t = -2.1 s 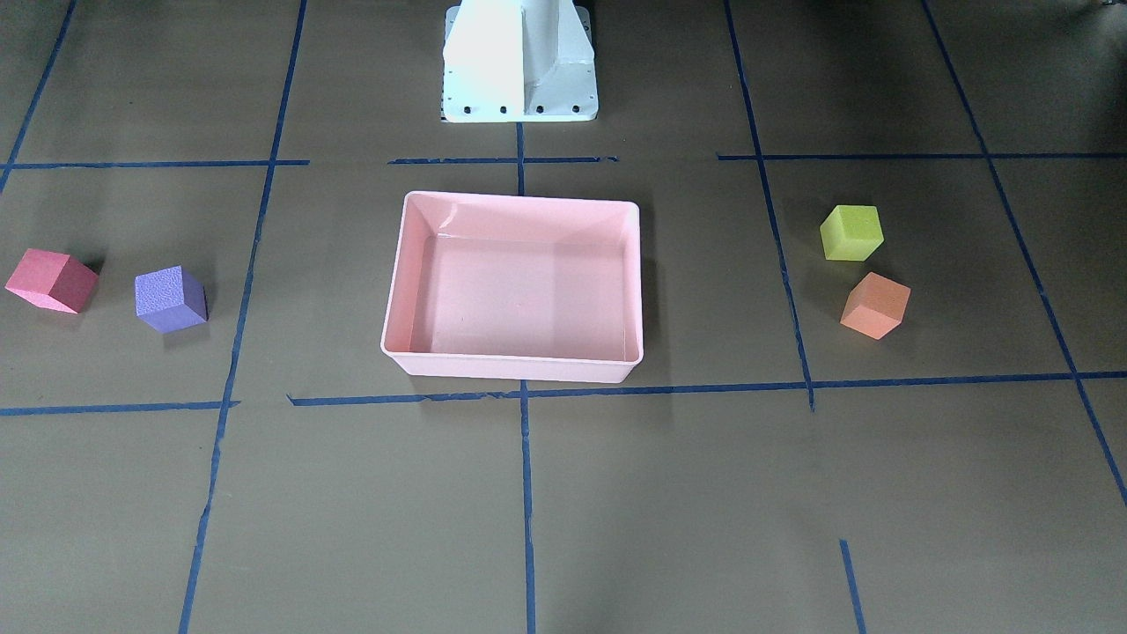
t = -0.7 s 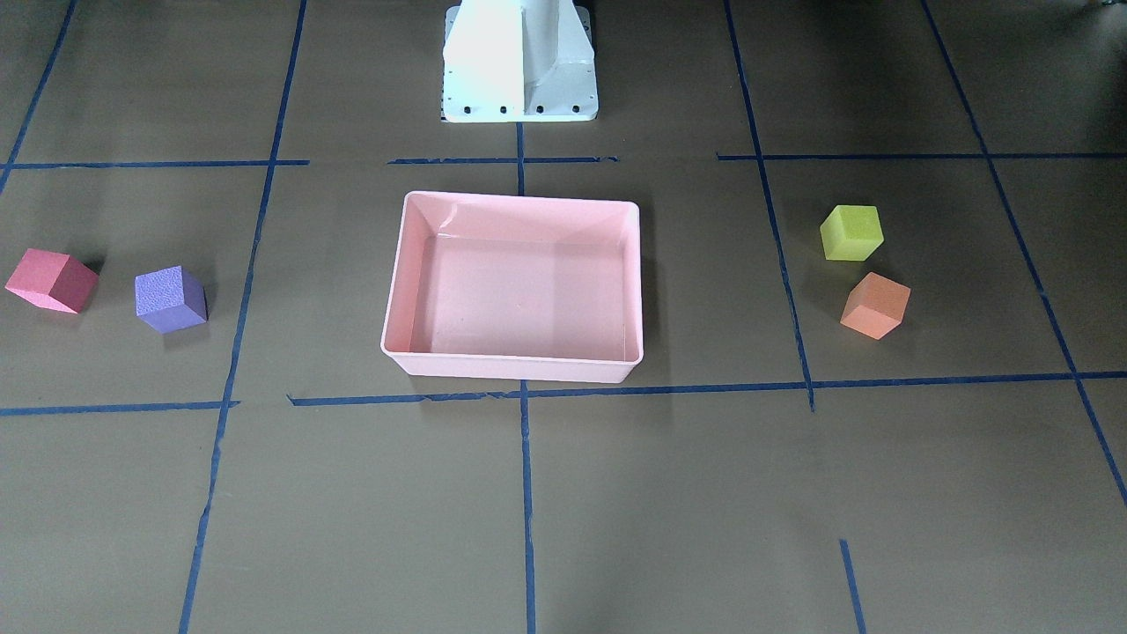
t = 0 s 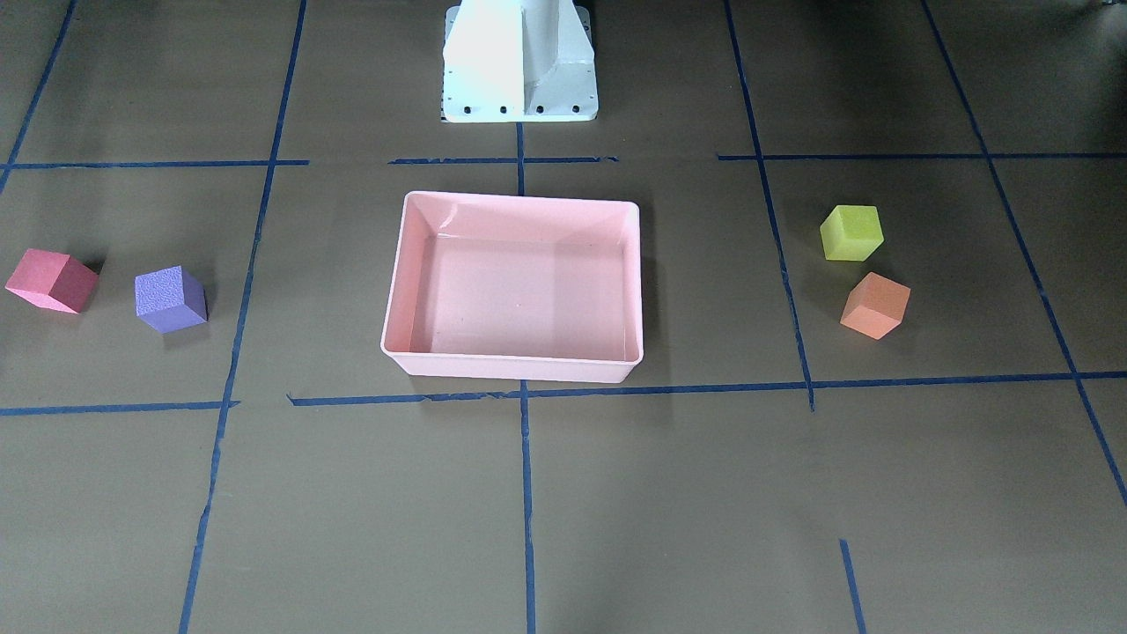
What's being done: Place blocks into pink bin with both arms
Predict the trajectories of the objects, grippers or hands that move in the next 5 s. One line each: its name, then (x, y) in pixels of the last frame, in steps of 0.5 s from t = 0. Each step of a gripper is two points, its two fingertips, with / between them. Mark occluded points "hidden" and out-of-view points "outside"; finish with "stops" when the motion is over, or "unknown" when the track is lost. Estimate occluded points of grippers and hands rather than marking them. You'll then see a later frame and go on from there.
red-pink block: (51, 280) (51, 280) (51, 280) (51, 280) (51, 280) (53, 281) (56, 282) (122, 263) (204, 241) (304, 225) (403, 211)
robot's right gripper: outside outside (32, 246)/outside (72, 266)/(8, 263) (76, 273)/(11, 269) (68, 276)/(4, 270) (68, 278)/(26, 275) (112, 252)/(72, 257) (233, 226)/(191, 234) (381, 201)/(341, 202) (452, 217)/(414, 214)

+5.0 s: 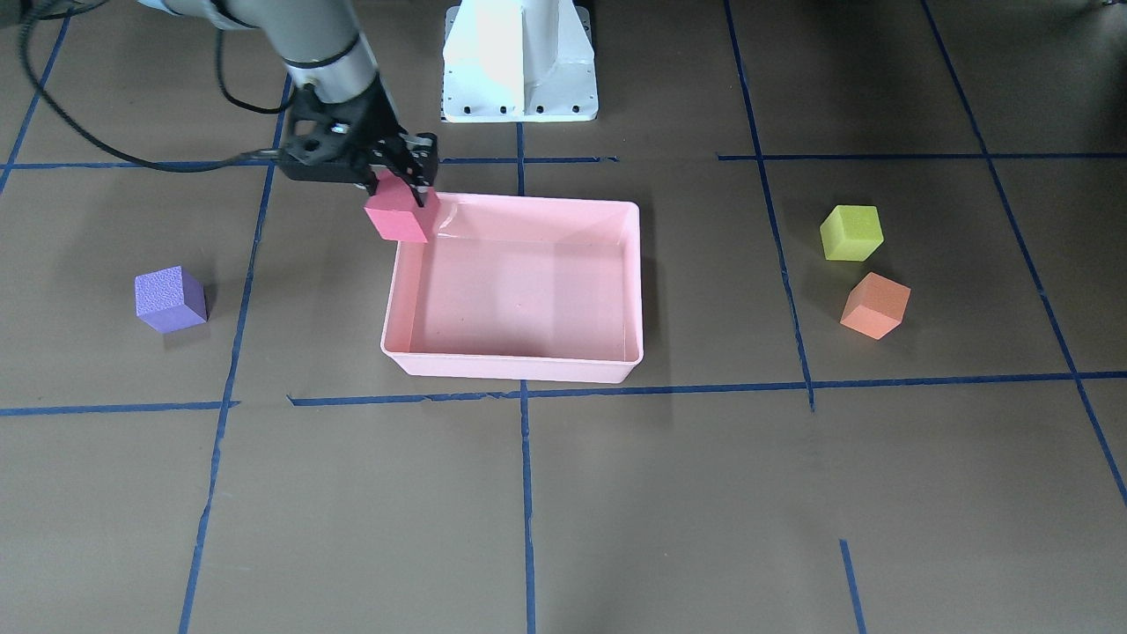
red-pink block: (402, 210) (442, 235) (471, 254) stops
yellow block: (851, 232) (851, 232) (851, 232) (851, 232) (851, 232) (851, 232) (851, 232) (849, 232) (839, 231) (768, 217) (674, 220)
robot's left gripper: outside/(1123, 141) outside/(1121, 142) outside/(1111, 145) (1106, 177)/(1051, 167) (1007, 208)/(954, 204) (906, 227)/(854, 231) (875, 230)/(822, 236) (873, 230)/(821, 236) (853, 230)/(813, 234) (754, 211)/(724, 208) (639, 198)/(605, 195)
robot's right gripper: (450, 216)/(413, 213) (479, 242)/(444, 239) (488, 252)/(452, 248) (501, 235)/(439, 230) (401, 184)/(332, 183) (292, 170)/(219, 172) (269, 169)/(195, 170) (267, 172)/(193, 172) (252, 193)/(178, 193) (210, 227)/(132, 231) (175, 266)/(97, 275)

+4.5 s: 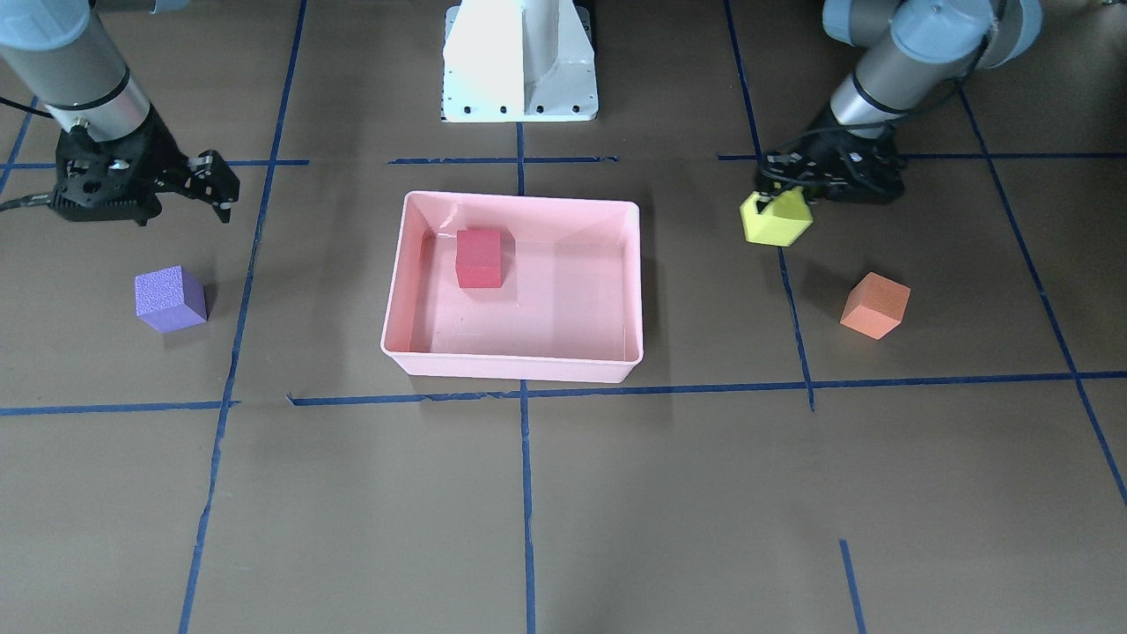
yellow block: (775, 217) (680, 220) (585, 223) (572, 235) (564, 247) stops
purple block: (169, 299) (169, 299) (169, 299) (169, 299) (169, 299) (170, 299) (172, 299) (216, 285) (308, 256) (383, 263) (451, 283)
robot's left gripper: (763, 212)/(732, 210) (645, 196)/(611, 193) (590, 227)/(555, 227) (578, 240)/(545, 241) (588, 238)/(533, 240) (585, 231)/(527, 232) (603, 211)/(540, 205) (710, 223)/(644, 208) (834, 275)/(766, 255) (899, 333)/(832, 307) (916, 347)/(850, 319)
robot's right gripper: (214, 224)/(136, 228) (175, 264)/(96, 272) (181, 289)/(107, 300) (184, 297)/(112, 307) (201, 290)/(131, 302) (196, 291)/(128, 304) (198, 290)/(133, 303) (216, 274)/(173, 284) (321, 246)/(277, 253) (444, 247)/(403, 248) (488, 285)/(450, 284)

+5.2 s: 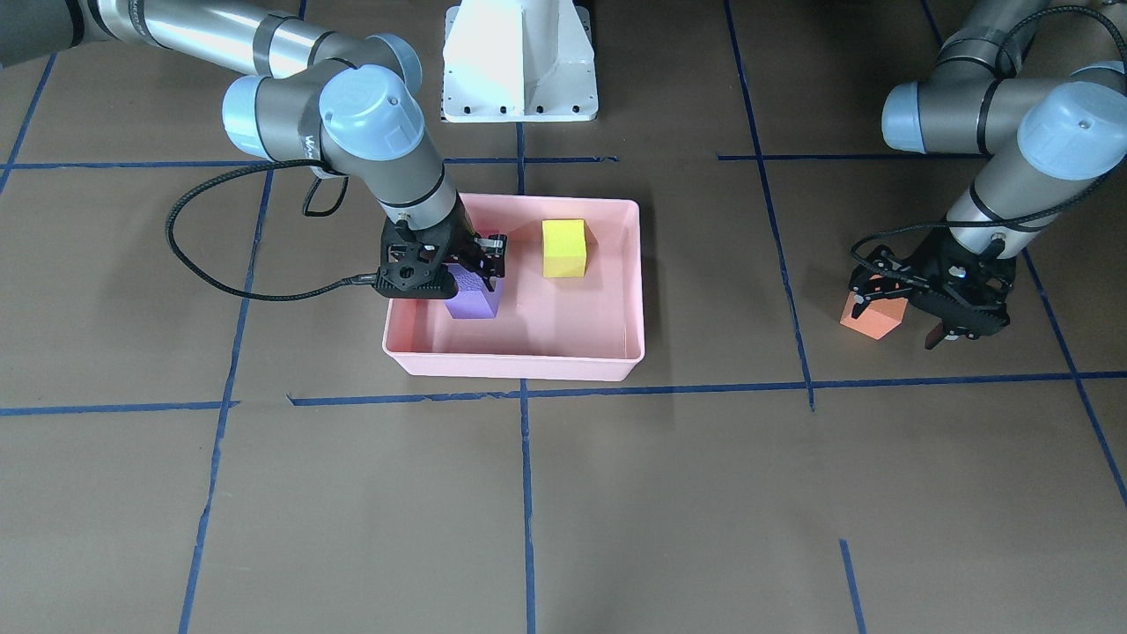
purple block: (472, 289) (478, 300) (485, 312) (490, 321) stops
orange block: (875, 305) (875, 305) (875, 305) (873, 304) (862, 300) (851, 297) (819, 291) (678, 274) (551, 260) (552, 270) (553, 280)
robot's left gripper: (919, 348)/(853, 320) (919, 346)/(856, 318) (919, 332)/(859, 306) (915, 327)/(857, 302) (896, 321)/(841, 296) (869, 314)/(826, 293) (808, 291)/(773, 274) (643, 253)/(605, 238) (564, 268)/(526, 259) (570, 290)/(535, 285) (566, 288)/(531, 283)
robot's right gripper: (490, 288)/(452, 287) (504, 284)/(442, 284) (470, 262)/(405, 263) (448, 249)/(383, 250) (440, 244)/(375, 246) (389, 231)/(325, 232) (329, 216)/(264, 220) (257, 202)/(190, 209) (237, 201)/(169, 207) (228, 200)/(160, 206) (223, 201)/(155, 206)

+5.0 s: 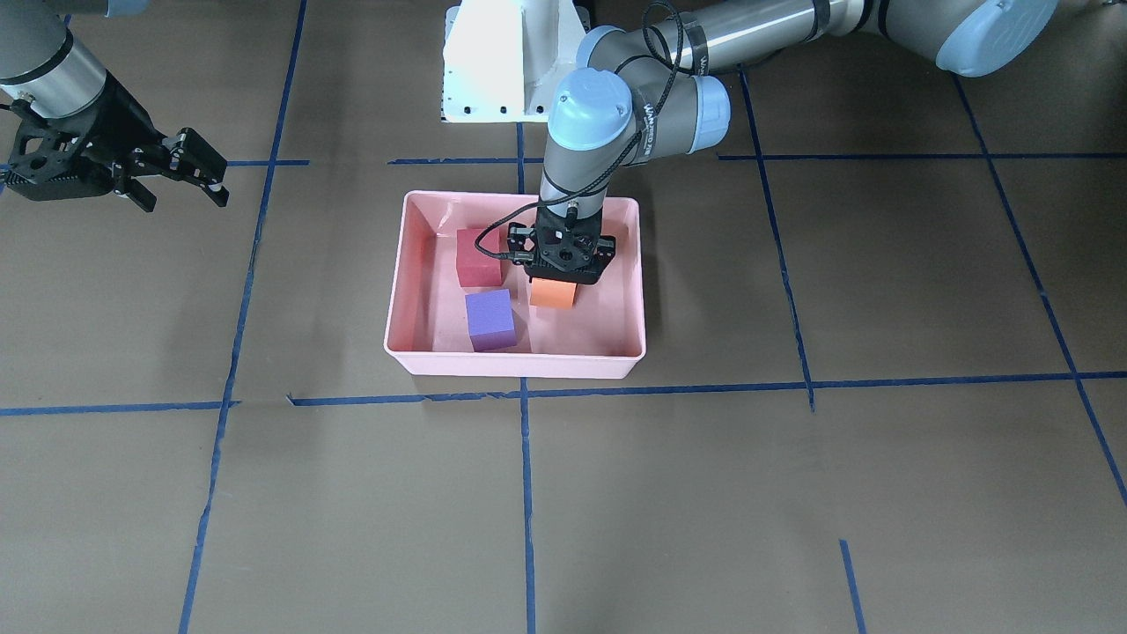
robot's left gripper: (566, 288)/(531, 283) (577, 280)/(514, 269) (638, 225)/(572, 205) (836, 192)/(771, 168) (1060, 185)/(986, 162) outside/(1122, 158) outside outside/(1125, 128) stops
robot's right gripper: (223, 201)/(155, 206) (214, 196)/(146, 200) (113, 177)/(44, 174) outside outside outside outside outside outside outside outside

